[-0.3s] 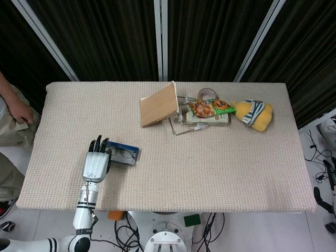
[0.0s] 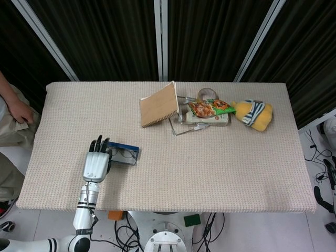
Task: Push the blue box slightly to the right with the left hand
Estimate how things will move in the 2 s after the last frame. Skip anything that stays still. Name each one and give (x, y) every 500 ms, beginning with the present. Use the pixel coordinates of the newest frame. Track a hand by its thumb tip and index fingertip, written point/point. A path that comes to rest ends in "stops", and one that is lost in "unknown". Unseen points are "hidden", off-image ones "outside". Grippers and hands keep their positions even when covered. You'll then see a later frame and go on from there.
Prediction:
blue glasses box: (122, 153) (124, 151) (127, 146) stops
left robot hand: (110, 150)/(108, 139) (112, 146)/(111, 132) (118, 136)/(115, 124) (121, 132)/(118, 121) (118, 132)/(121, 117)

